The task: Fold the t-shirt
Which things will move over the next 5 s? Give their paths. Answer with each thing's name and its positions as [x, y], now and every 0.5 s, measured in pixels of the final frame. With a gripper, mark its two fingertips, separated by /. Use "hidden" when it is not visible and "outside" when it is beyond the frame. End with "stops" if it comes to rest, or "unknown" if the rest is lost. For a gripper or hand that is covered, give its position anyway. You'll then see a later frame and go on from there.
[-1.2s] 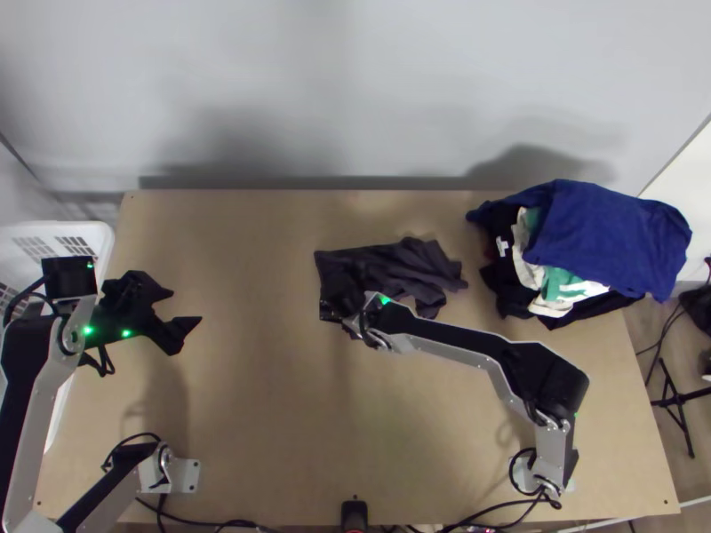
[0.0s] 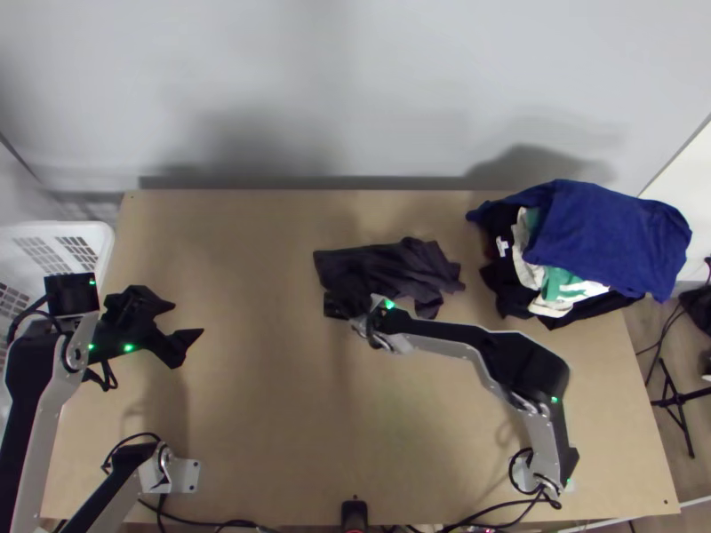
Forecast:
dark gray t-shirt: [388, 274] [411, 224] [434, 174] [497, 148] [564, 137] [592, 174] [608, 213] [613, 218] [616, 223] [613, 228] [610, 232]
robot's right gripper: [348, 273]/[348, 270] [367, 209]/[370, 205] [432, 129]/[437, 127] [516, 105]/[521, 104] [600, 97]/[606, 97] [651, 146]/[656, 147] [663, 217]/[667, 219] [635, 228]/[668, 246] [662, 226]/[706, 245] [668, 230]/outside [637, 196]/[665, 204]

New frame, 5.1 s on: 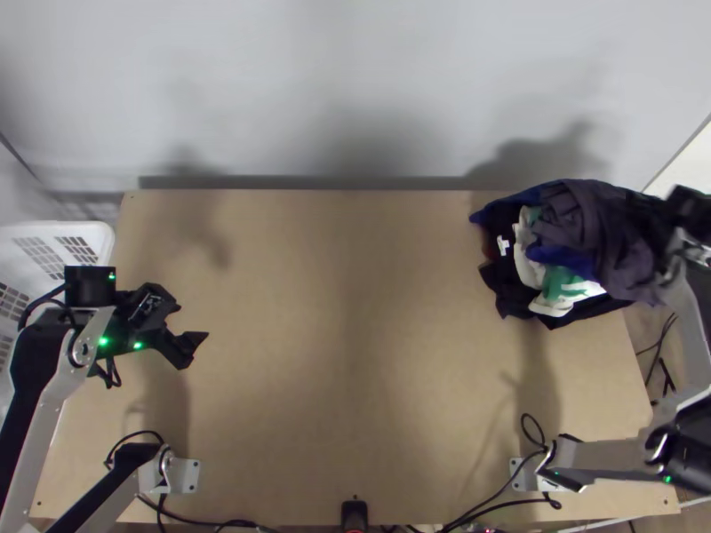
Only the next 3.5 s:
robot's left gripper: [180, 310]/[209, 339] [176, 315]/[205, 343] [175, 313]/[204, 342] [175, 314]/[206, 342] [172, 307]/[208, 330] [177, 315]/[214, 335] [178, 323]/[216, 343] [176, 328]/[214, 348]
robot's right gripper: [627, 190]/[641, 194] [595, 192]/[617, 199] [604, 169]/[643, 181] [651, 167]/[705, 181] [639, 275]/[709, 288] [592, 312]/[651, 322] [562, 323]/[615, 327] [550, 327]/[601, 328]

